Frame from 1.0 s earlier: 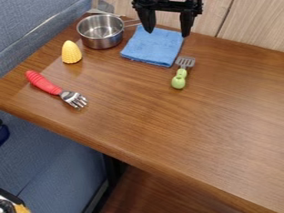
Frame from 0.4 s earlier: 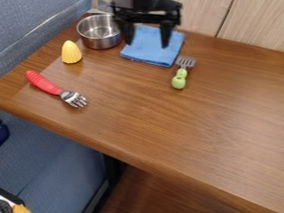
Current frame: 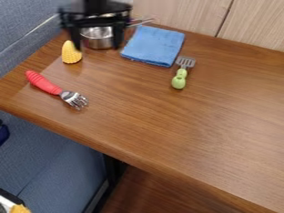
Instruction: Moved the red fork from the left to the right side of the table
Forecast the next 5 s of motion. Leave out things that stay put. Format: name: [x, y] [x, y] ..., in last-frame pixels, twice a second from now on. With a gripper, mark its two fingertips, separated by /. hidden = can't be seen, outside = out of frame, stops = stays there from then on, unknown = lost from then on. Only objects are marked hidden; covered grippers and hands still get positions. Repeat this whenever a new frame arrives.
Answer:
red-handled fork: [56, 89] [56, 89] [56, 89] [62, 88] [64, 88] [69, 92] [116, 71] [172, 76] [183, 97] [186, 107] [188, 110]
black robot gripper: [78, 50]/[117, 48] [58, 76]/[91, 69] [38, 101]/[64, 90] [50, 93]/[65, 85] [54, 91]/[66, 84] [60, 95]/[73, 88] [107, 72]/[122, 66] [164, 75]/[182, 73] [178, 97]/[194, 98] [181, 107]/[196, 109] [180, 107]/[207, 113]

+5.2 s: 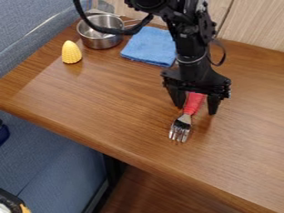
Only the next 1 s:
black robot gripper: [180, 108]/[212, 114] [166, 94]/[201, 98] [162, 63]/[200, 66]

